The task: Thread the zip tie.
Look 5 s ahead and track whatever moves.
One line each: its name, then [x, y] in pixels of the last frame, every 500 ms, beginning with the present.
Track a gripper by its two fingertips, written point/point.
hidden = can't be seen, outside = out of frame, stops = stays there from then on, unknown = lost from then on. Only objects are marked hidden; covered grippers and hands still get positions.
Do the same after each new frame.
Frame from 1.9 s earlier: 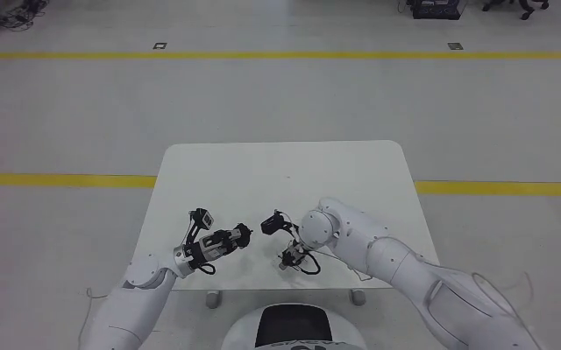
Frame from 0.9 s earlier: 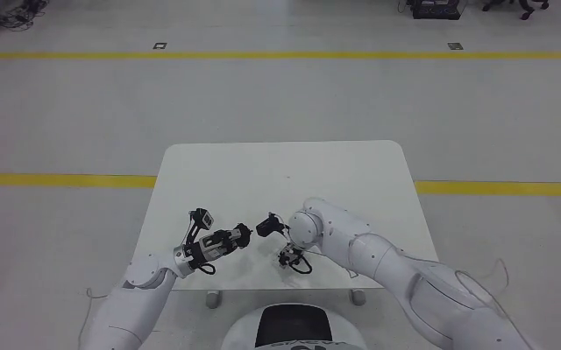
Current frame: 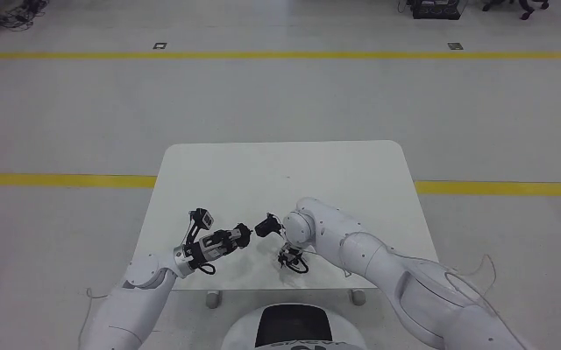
black zip tie: [286, 256] [286, 256] [286, 256] [286, 257] [290, 260] [293, 262] [291, 259] [286, 246] [281, 233] stops
black zip tie: [240, 235] [240, 235] [240, 235] [240, 235] [240, 235] [240, 235] [240, 235] [240, 235] [240, 235] [240, 235] [248, 244]
robot's right gripper: [282, 266]/[289, 260] [286, 265]/[287, 264] [286, 261]/[286, 260] [287, 257]/[287, 256] [293, 260]/[293, 259] [293, 263]/[293, 262] [290, 261]/[290, 261] [283, 249]/[284, 249] [277, 238]/[277, 237] [280, 221]/[280, 221] [279, 225]/[279, 224]

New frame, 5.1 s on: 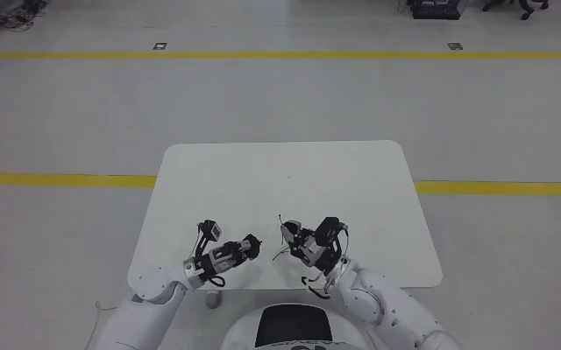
black zip tie: [282, 230] [280, 234] [284, 236] [291, 239] [290, 238] [289, 236] [286, 233] [282, 233] stops
black zip tie: [250, 247] [259, 255] [259, 247] [264, 248] stops
robot's left gripper: [258, 241]/[258, 241] [268, 250]/[268, 250] [268, 241]/[268, 241] [272, 243]/[272, 243] stops
robot's right gripper: [281, 225]/[281, 225] [279, 230]/[279, 229] [283, 230]/[284, 230] [291, 233]/[292, 233] [291, 232]/[291, 232] [290, 230]/[290, 230] [286, 228]/[287, 228] [282, 227]/[283, 227] stops

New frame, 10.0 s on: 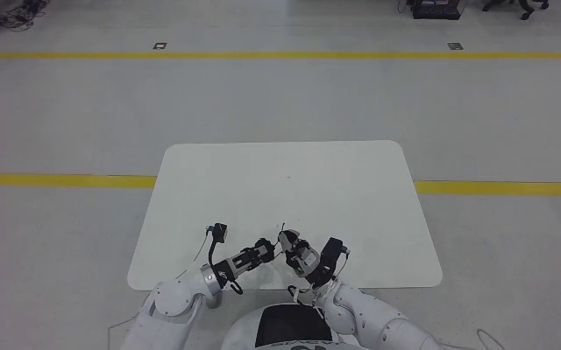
black zip tie: [280, 237] [278, 237] [277, 238] [279, 240] [281, 240] [276, 234] [265, 226] [259, 224] stops
black zip tie: [264, 250] [264, 250] [264, 250] [264, 250] [264, 250] [260, 245] [250, 238] [245, 237] stops
robot's left gripper: [272, 245]/[272, 245] [272, 245]/[272, 245] [272, 245]/[272, 245] [272, 245]/[272, 245] [272, 245]/[272, 245] [270, 238]/[270, 238] [256, 230]/[256, 229] stops
robot's right gripper: [280, 231]/[280, 231] [278, 232]/[278, 232] [279, 233]/[279, 233] [277, 234]/[278, 233] [276, 262]/[299, 230] [282, 258]/[305, 227] [293, 259]/[310, 229] [288, 255]/[304, 232] [286, 258]/[302, 237] [282, 259]/[298, 242] [279, 263]/[294, 247]

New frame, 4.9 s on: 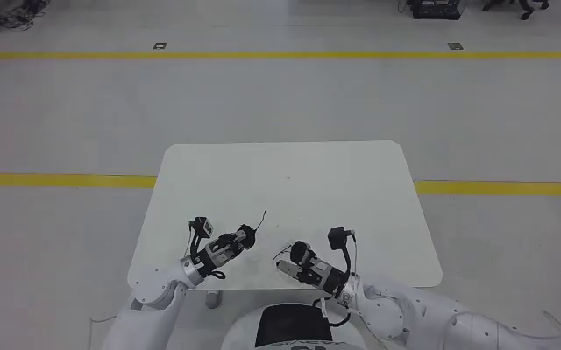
black zip tie: [259, 224] [259, 222] [259, 220] [258, 218] [258, 218] [262, 214] [266, 211] [268, 209] [270, 209] [272, 210] [273, 212]
black zip tie: [245, 237] [245, 236] [245, 234] [245, 232] [245, 232] [251, 231] [258, 230] [263, 228] [267, 227] [269, 230] [271, 231]
robot's left gripper: [253, 230]/[252, 230] [253, 230]/[252, 230] [256, 228]/[256, 227] [252, 226]/[252, 225] [252, 225]/[252, 225] [258, 225]/[258, 225] [265, 223]/[265, 222] [273, 223]/[272, 222] [273, 219]/[272, 219] [275, 222]/[274, 221] [277, 224]/[277, 224]
robot's right gripper: [278, 264]/[293, 247] [281, 260]/[296, 245] [286, 254]/[298, 246] [294, 250]/[299, 254] [300, 251]/[298, 260] [303, 242]/[294, 257] [318, 230]/[295, 255] [324, 220]/[292, 249] [322, 216]/[285, 248] [306, 217]/[283, 236] [300, 217]/[281, 233]

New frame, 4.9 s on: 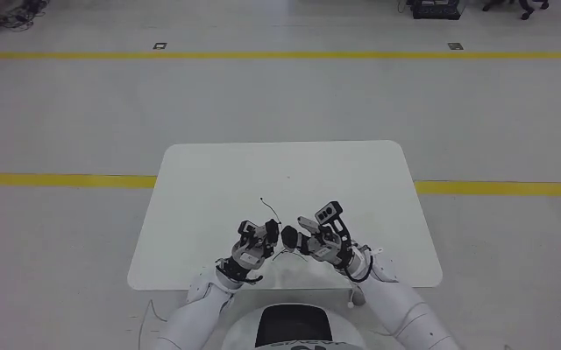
black zip tie: [273, 212] [273, 214] [272, 215] [272, 217] [275, 218] [278, 218] [281, 220] [282, 223] stops
robot's right gripper: [302, 217]/[282, 234] [295, 220]/[281, 231] [289, 224]/[283, 229] [288, 224]/[285, 227] [286, 225]/[285, 225] [286, 226]/[286, 226] stops

